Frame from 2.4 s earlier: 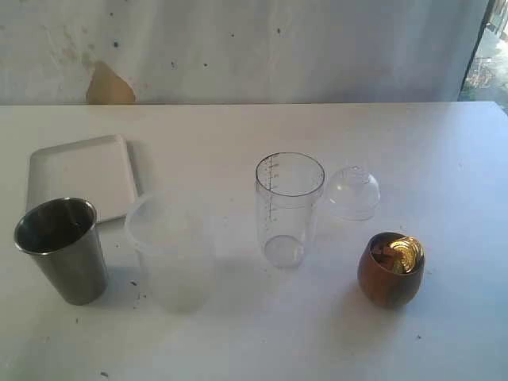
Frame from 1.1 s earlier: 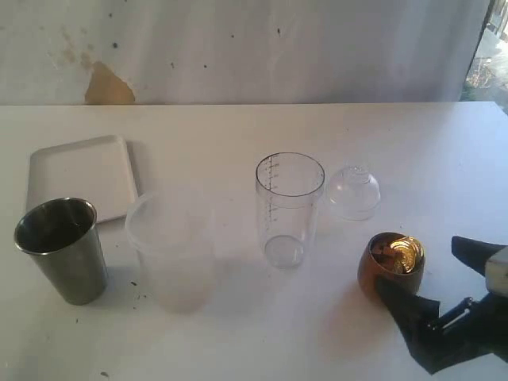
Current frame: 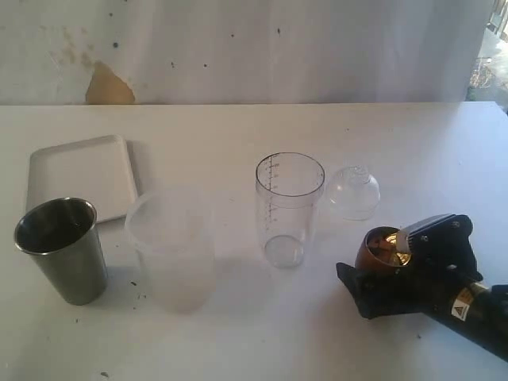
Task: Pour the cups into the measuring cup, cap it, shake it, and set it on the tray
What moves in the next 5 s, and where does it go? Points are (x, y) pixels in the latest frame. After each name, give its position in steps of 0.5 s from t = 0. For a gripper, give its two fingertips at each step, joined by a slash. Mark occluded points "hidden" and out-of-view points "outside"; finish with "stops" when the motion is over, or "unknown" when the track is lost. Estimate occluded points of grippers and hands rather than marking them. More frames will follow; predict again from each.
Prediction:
wooden cup: (387, 264) (376, 259) (378, 221) (382, 127) (368, 78) (326, 97) (321, 109) (318, 117) (316, 116) (312, 118) (305, 121)
gold coins and brown pieces: (392, 250) (382, 244) (389, 206) (387, 112) (368, 63) (323, 83) (313, 106) (310, 121) (308, 122) (305, 126) (299, 134)
robot's right gripper: (337, 271)/(393, 247) (341, 273)/(382, 255) (335, 239)/(377, 220) (348, 112)/(397, 94) (321, 106)/(361, 69) (304, 131)/(331, 82) (309, 145)/(319, 88) (313, 149)/(310, 91) (311, 134)/(308, 75) (311, 141)/(300, 86) (306, 139)/(289, 86)

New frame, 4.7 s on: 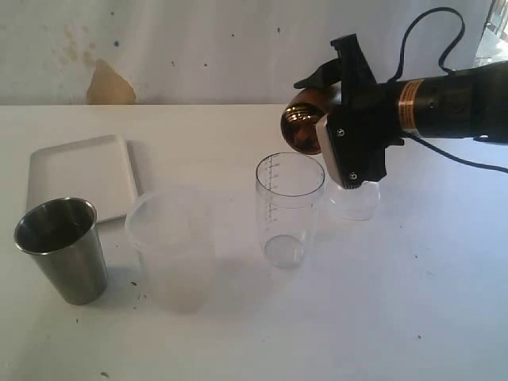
wooden cup: (310, 119) (302, 122) (301, 124) (292, 119) (295, 111) (294, 110) (300, 113) (303, 117) (296, 122) (293, 134) (291, 131)
gold coins and brown pieces: (303, 129) (297, 136) (292, 184) (288, 233) (287, 237) stops
robot's right gripper: (311, 141)/(297, 86) (305, 137)/(285, 85) (303, 137)/(280, 88) (296, 131)/(272, 84) (297, 123)/(279, 71) (296, 123)/(279, 70) (293, 122)/(276, 68) (306, 125)/(282, 78) (300, 128)/(271, 88) (291, 135)/(259, 104) (289, 130)/(254, 108)

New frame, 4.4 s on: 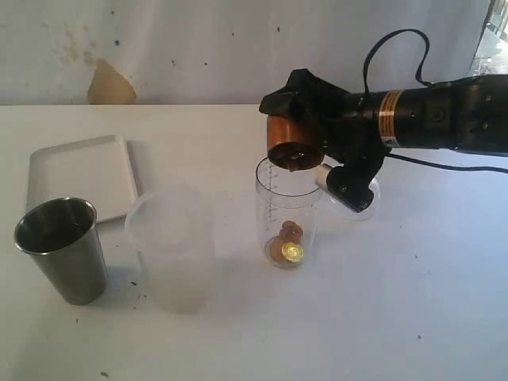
wooden cup: (294, 134) (292, 131) (290, 128) (288, 124) (286, 118) (285, 112) (330, 83) (406, 41) (429, 139) (413, 163) (410, 167)
robot's right gripper: (294, 136)/(261, 105) (289, 130)/(254, 108) (280, 127)/(246, 107) (286, 119)/(251, 100) (286, 119)/(257, 85) (283, 126)/(266, 74) (264, 124)/(272, 62) (369, 59)/(419, 54) (396, 150)/(439, 143) (379, 171)/(418, 166) (377, 168)/(421, 163)

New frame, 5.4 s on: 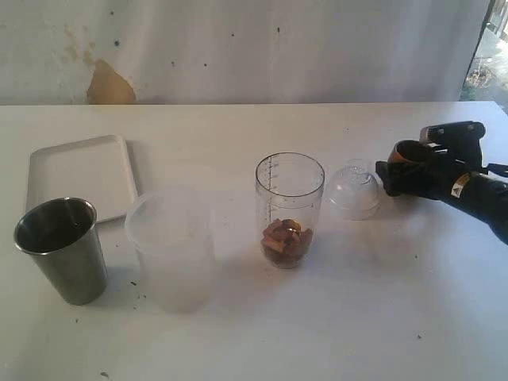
robot's right gripper: (375, 170)/(425, 164) (388, 125)/(443, 116) (391, 54)/(431, 53) (386, 16)/(406, 16) (394, 25)/(404, 23) (461, 70)/(467, 67) (461, 146)/(466, 136) outside outside outside outside

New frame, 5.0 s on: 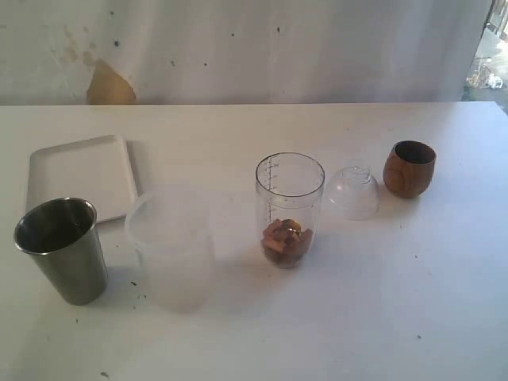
robot's left gripper: outside outside outside outside outside (18, 271)/(80, 299) (37, 267)/(95, 293) (53, 256)/(108, 279) (62, 240)/(115, 261) (65, 245)/(117, 269) (72, 228)/(123, 252)

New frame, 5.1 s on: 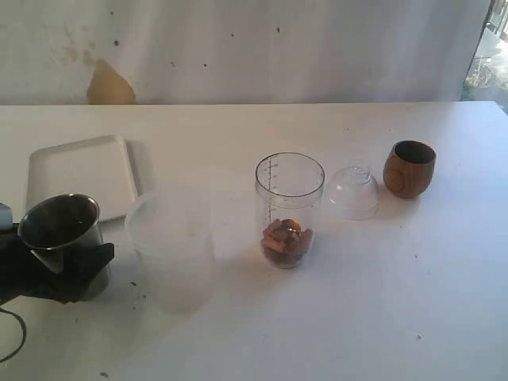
steel cup: (67, 247) (66, 244) (66, 230) (71, 171) (122, 133) (203, 110) (238, 114) (251, 115) (252, 111) (268, 110) (265, 95)
robot's left gripper: (73, 228)/(123, 252) (75, 229)/(121, 252) (83, 232)/(119, 248) (81, 161)/(117, 175) (139, 100)/(175, 120) (219, 79)/(253, 103) (252, 97)/(281, 129) (279, 91)/(301, 134) (268, 93)/(293, 133) (283, 86)/(303, 134) (276, 66)/(294, 119)

